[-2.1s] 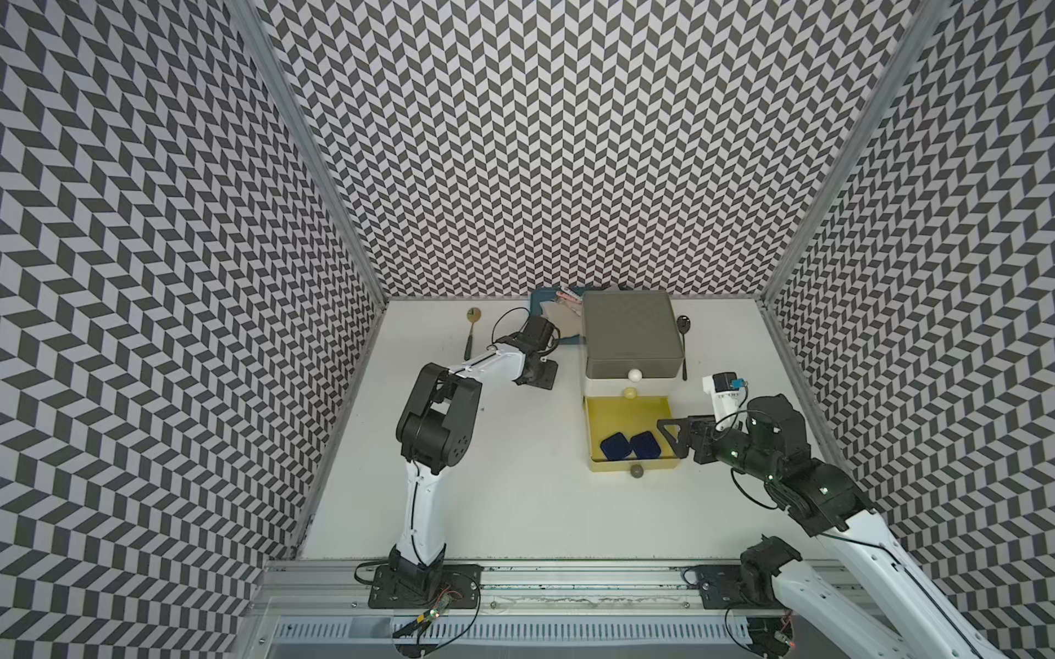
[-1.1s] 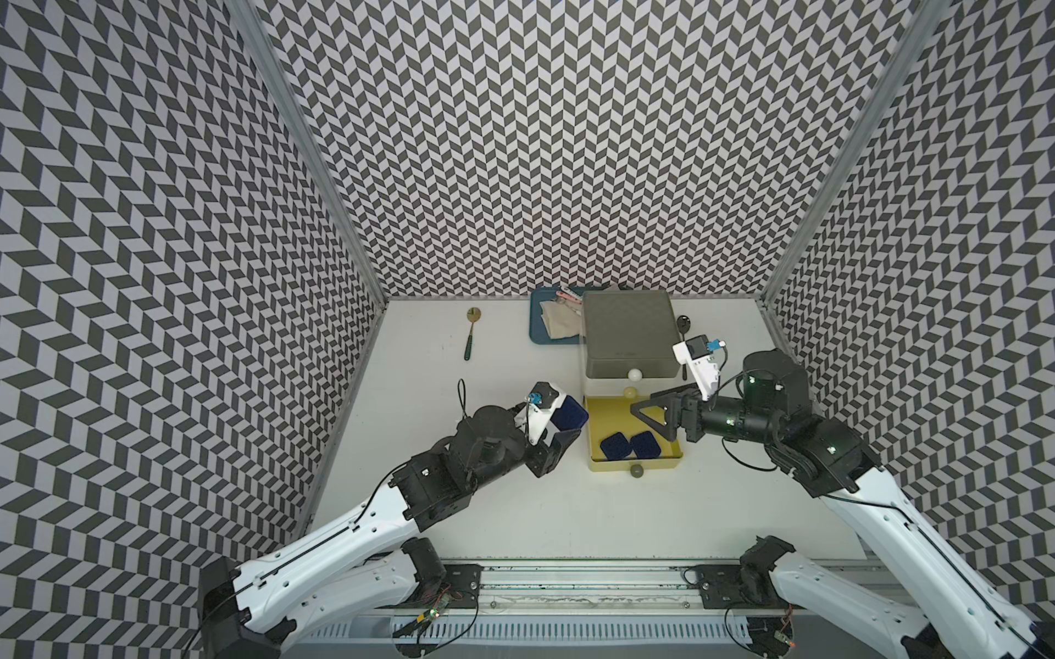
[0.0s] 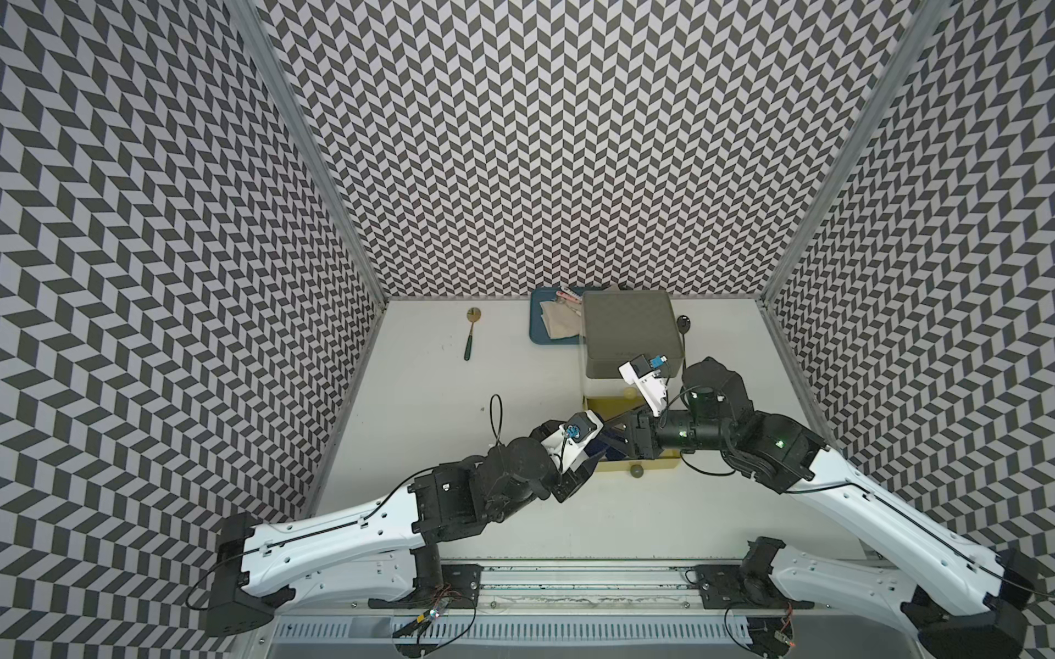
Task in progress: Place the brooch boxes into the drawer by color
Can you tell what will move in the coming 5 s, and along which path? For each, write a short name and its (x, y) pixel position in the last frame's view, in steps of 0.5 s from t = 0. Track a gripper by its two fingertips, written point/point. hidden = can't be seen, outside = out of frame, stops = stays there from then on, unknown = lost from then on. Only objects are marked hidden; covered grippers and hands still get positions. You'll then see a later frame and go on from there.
dark blue brooch box: (600, 443) (603, 442) (623, 435) (622, 424) (614, 418) (612, 415) (625, 416) (642, 418) (643, 419) (634, 418) (620, 418)
robot's left gripper: (580, 425)/(602, 452) (569, 413)/(608, 456) (513, 375)/(559, 395) (516, 384)/(558, 405) (512, 389)/(554, 409) stops
robot's right gripper: (594, 433)/(604, 427) (596, 433)/(602, 429) (624, 433)/(631, 433) (625, 424)/(632, 424) (613, 417)/(620, 418) (610, 417)/(617, 418) (621, 417)/(628, 418) (647, 419)/(654, 422) (643, 416)/(650, 419) (635, 406)/(655, 414) (647, 397)/(664, 401)

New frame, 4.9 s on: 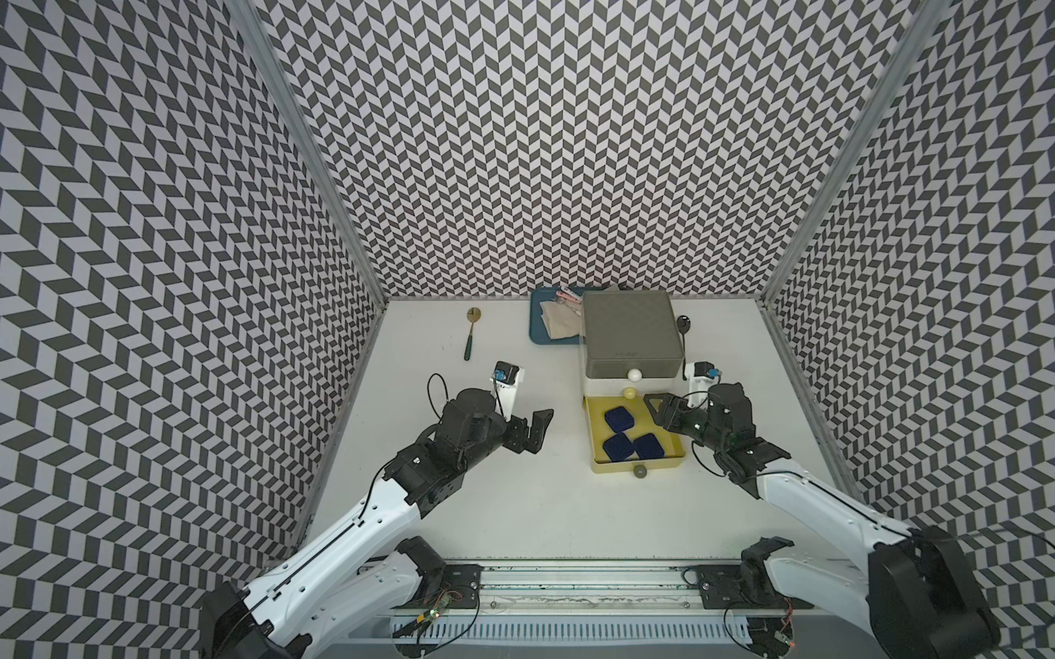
robot's right gripper: (644, 397)/(661, 402) (660, 426)/(670, 426) (639, 442)/(640, 442) (626, 429)/(627, 429) (625, 425)/(626, 425) (629, 411)/(633, 412) (652, 431)/(665, 430) (637, 478)/(655, 481) (636, 475)/(653, 478) (631, 471)/(644, 472) (629, 471)/(640, 472)

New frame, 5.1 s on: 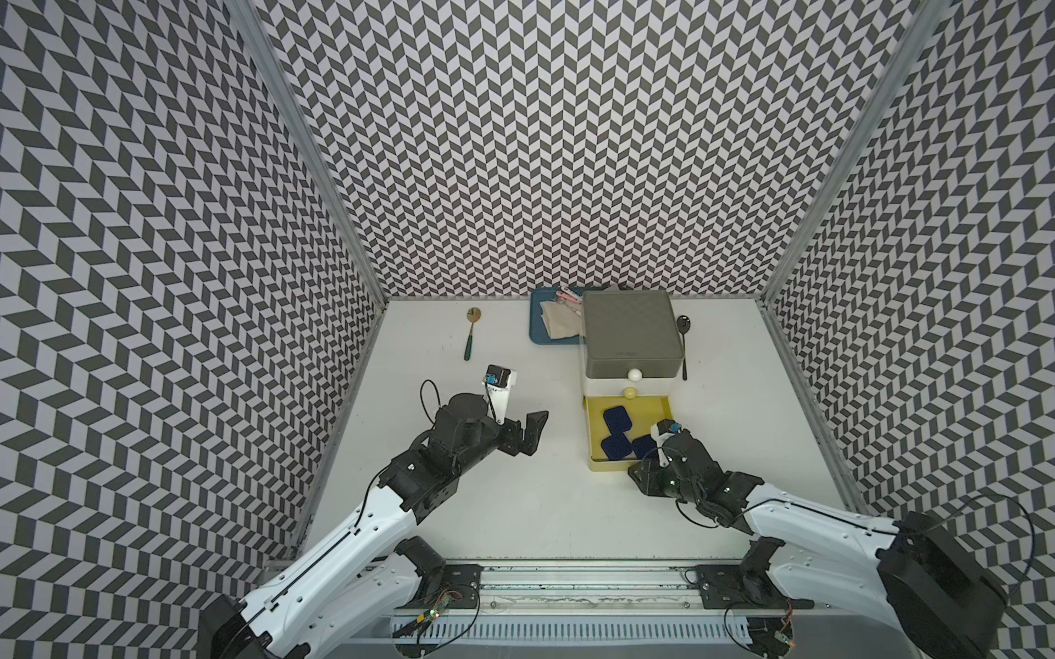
dark blue brooch box: (617, 418) (616, 415) (613, 404) (612, 397) hidden hidden hidden hidden hidden hidden hidden
yellow drawer with gray knob: (631, 432) (631, 429) (629, 417) (628, 405) (628, 401) (628, 400) (628, 400) (628, 399) (626, 393) (625, 384) (625, 384)
dark blue brooch box: (615, 445) (614, 441) (611, 426) (610, 412) (610, 408) (612, 407) (612, 407) (612, 406) (612, 400) hidden hidden
dark blue brooch box: (646, 446) (645, 442) (640, 428) (638, 415) (638, 410) (640, 409) (640, 409) (640, 407) (640, 402) hidden hidden
robot's left gripper: (506, 399)/(546, 414) (506, 399)/(546, 414) (506, 399)/(546, 414) (505, 399)/(546, 414) (505, 399)/(546, 414) (505, 399)/(546, 414) (505, 399)/(546, 414) (505, 399)/(545, 414) (505, 399)/(546, 414) (504, 399)/(545, 414) (468, 383)/(514, 385)
robot's right gripper: (630, 471)/(640, 472) (628, 466)/(638, 467) (621, 450)/(632, 451) (618, 434)/(629, 435) (615, 427)/(637, 426) (651, 418)/(664, 419) (668, 434)/(669, 435) (661, 426)/(662, 427) (656, 415)/(657, 415) (652, 404)/(653, 405) (659, 392)/(682, 403)

